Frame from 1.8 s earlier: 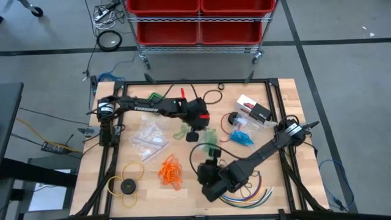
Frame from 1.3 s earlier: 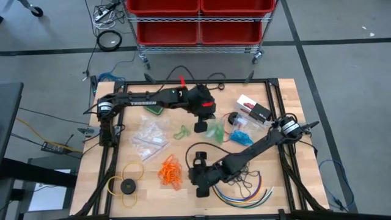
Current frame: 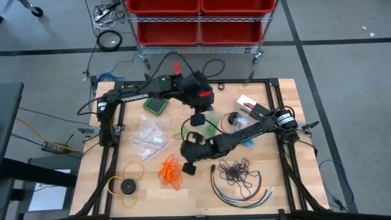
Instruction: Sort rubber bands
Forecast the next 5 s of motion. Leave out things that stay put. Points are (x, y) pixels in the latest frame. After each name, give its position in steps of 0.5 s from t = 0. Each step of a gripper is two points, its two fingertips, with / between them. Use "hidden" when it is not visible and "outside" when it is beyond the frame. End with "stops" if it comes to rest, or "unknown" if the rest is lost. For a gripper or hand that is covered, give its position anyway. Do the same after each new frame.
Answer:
clear bag of green rubber bands: (210, 124) (213, 136) (207, 144) (200, 150) (199, 150) (200, 147) (202, 146) (201, 145) stops
robot's left gripper: (212, 110)/(212, 110) (209, 129)/(209, 129) (201, 139)/(201, 139) (193, 148)/(193, 148) (198, 142)/(197, 144) (197, 141)/(195, 145) (198, 140)/(198, 140) (198, 140)/(198, 140) (198, 139)/(198, 139) (198, 140)/(198, 140) (197, 143)/(197, 144)
robot's right gripper: (183, 155)/(183, 155) (203, 158)/(203, 158) (208, 158)/(208, 158) (204, 157)/(204, 157) (203, 155)/(203, 155) (209, 153)/(209, 153) (211, 147)/(211, 146) (209, 145)/(212, 141) (204, 146)/(207, 141) (211, 144)/(213, 141) (207, 140)/(207, 140)

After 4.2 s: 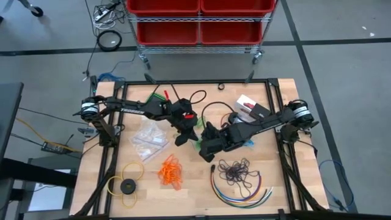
green rubber band: (178, 136) (178, 136) (178, 136) (178, 136) (178, 136) (178, 136) (180, 137) (184, 141) (195, 150) (201, 150) hidden
robot's left gripper: (198, 140)/(198, 140) (198, 142)/(198, 142) (199, 137)/(197, 143) (191, 124)/(187, 137) (177, 127)/(173, 139) (178, 132)/(175, 141) (179, 135)/(178, 136) (178, 139)/(178, 139) (192, 148)/(192, 148) (200, 147)/(199, 147) (202, 141)/(199, 148)

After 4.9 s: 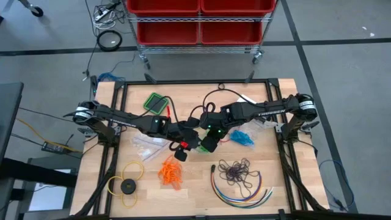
green rubber band: hidden hidden (186, 130) (186, 130) (186, 130) (187, 131) (183, 137) (194, 145) (201, 150) hidden hidden
robot's left gripper: (201, 141)/(200, 145) (201, 139)/(197, 150) (187, 127)/(183, 139) (179, 125)/(176, 136) (185, 123)/(183, 132) (185, 131)/(184, 133) (182, 137)/(182, 137) (191, 144)/(191, 144) (202, 144)/(202, 144) (202, 137)/(200, 145) (194, 122)/(191, 134)

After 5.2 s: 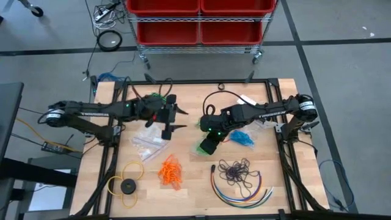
clear bag of green rubber bands: (202, 146) (202, 151) (202, 155) (202, 155) (202, 153) (200, 149) (200, 152) (201, 157) stops
green rubber band: (202, 122) (202, 122) (202, 122) (200, 122) (199, 123) hidden hidden (190, 130) (187, 131) (185, 126) (185, 127)
green rubber band: (200, 124) (200, 124) (200, 124) (199, 126) (198, 128) hidden hidden (181, 141) stops
robot's left gripper: (188, 115)/(187, 126) (192, 119)/(190, 129) (198, 120)/(197, 129) (194, 126)/(194, 127) (188, 132)/(187, 132) (191, 147)/(191, 147) (188, 132)/(187, 132) (187, 127)/(187, 127) (186, 128)/(185, 133) (184, 123)/(183, 129) (184, 123)/(183, 130)
robot's right gripper: (209, 143)/(209, 143) (210, 148)/(210, 148) (211, 150)/(211, 150) (210, 149)/(210, 149) (210, 149)/(210, 149) (207, 145)/(207, 145) (208, 148)/(208, 148) (209, 153)/(209, 153) stops

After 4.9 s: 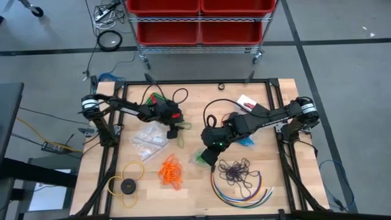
green rubber band: (185, 125) (189, 136) (193, 147) (197, 158) hidden hidden hidden hidden hidden hidden hidden
robot's left gripper: (183, 121)/(183, 129) (182, 129)/(182, 129) (185, 142)/(185, 142) (192, 157)/(192, 157) (200, 149)/(200, 150) (203, 147)/(199, 157) (201, 142)/(197, 153) (191, 134)/(188, 145) (180, 136)/(177, 146) (177, 133)/(176, 142) (182, 135)/(181, 143)

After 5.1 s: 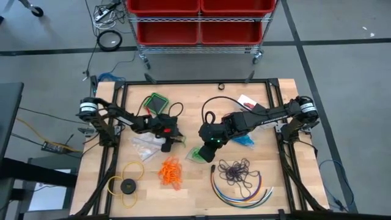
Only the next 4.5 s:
clear bag of green rubber bands: (197, 155) (197, 155) (198, 153) (199, 153) (201, 153) (203, 152) (205, 152) (210, 138) (216, 136) (218, 141)
green rubber band: (183, 141) (185, 147) (184, 154) (190, 155) hidden hidden hidden hidden hidden hidden
robot's left gripper: (182, 136)/(181, 142) (182, 140)/(182, 140) (177, 150)/(177, 150) (192, 150)/(192, 150) (195, 151)/(194, 154) (196, 144)/(193, 154) (191, 129)/(189, 140) (191, 128)/(189, 138) (199, 131)/(197, 140) (206, 132)/(206, 140)
robot's right gripper: (205, 149)/(205, 149) (205, 148)/(205, 148) (205, 148)/(205, 148) (205, 147)/(205, 147) (204, 147)/(204, 147) (204, 147)/(204, 147) (211, 147)/(211, 147) (218, 137)/(218, 137) (224, 130)/(224, 130) (227, 140)/(227, 140)

